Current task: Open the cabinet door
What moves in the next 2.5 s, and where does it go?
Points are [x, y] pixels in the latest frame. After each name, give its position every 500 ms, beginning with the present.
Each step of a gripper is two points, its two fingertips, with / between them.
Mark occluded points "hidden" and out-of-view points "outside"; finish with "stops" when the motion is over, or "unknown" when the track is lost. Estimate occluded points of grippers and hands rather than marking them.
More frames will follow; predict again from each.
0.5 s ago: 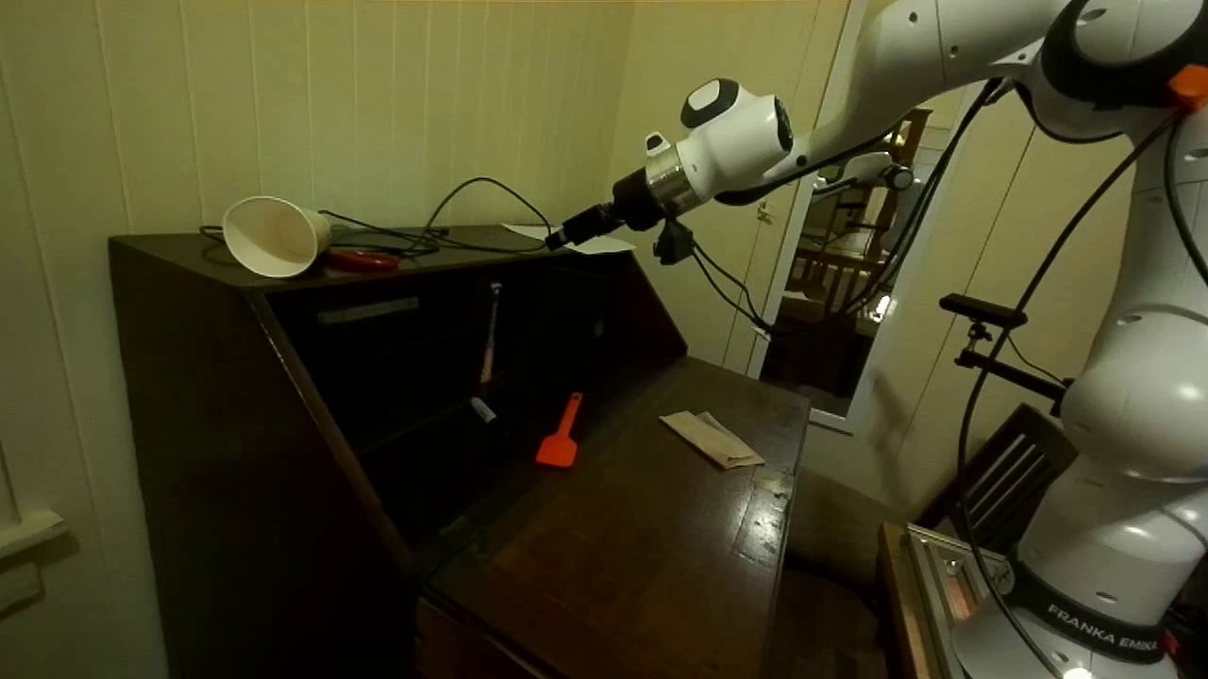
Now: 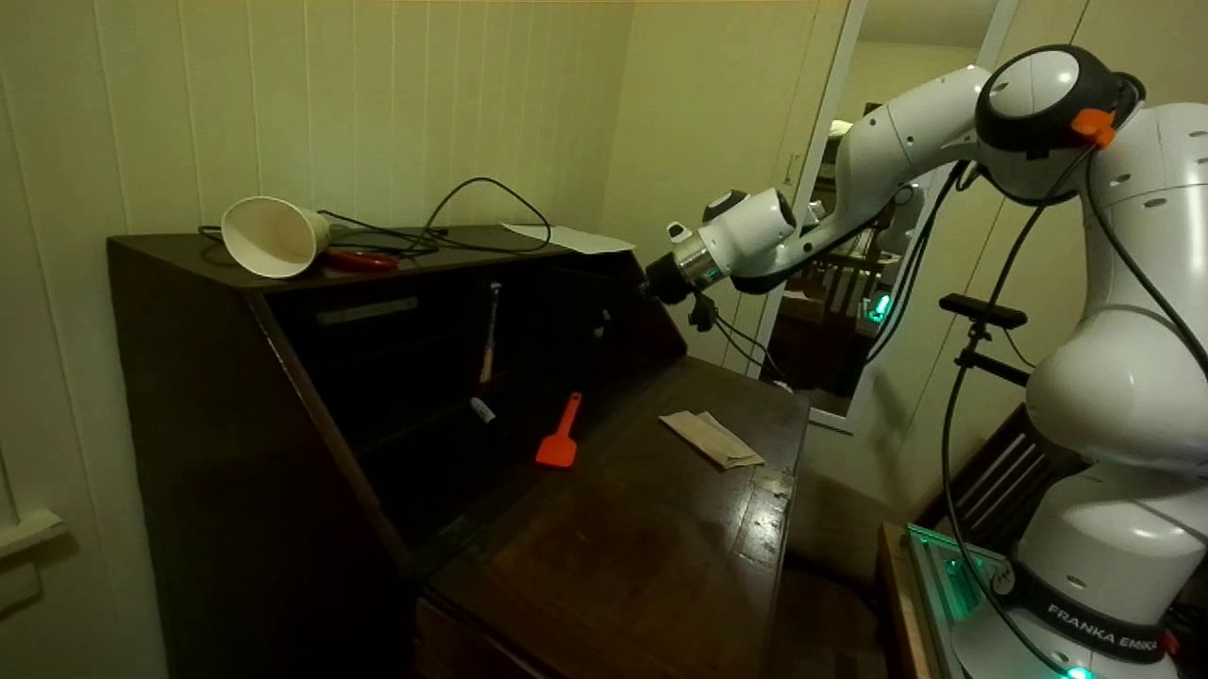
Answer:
gripper: [609, 320]/[595, 326] [610, 321]/[594, 328] [602, 302]/[580, 312] [573, 306]/[549, 317] [568, 309]/[542, 318] [547, 307]/[521, 316]

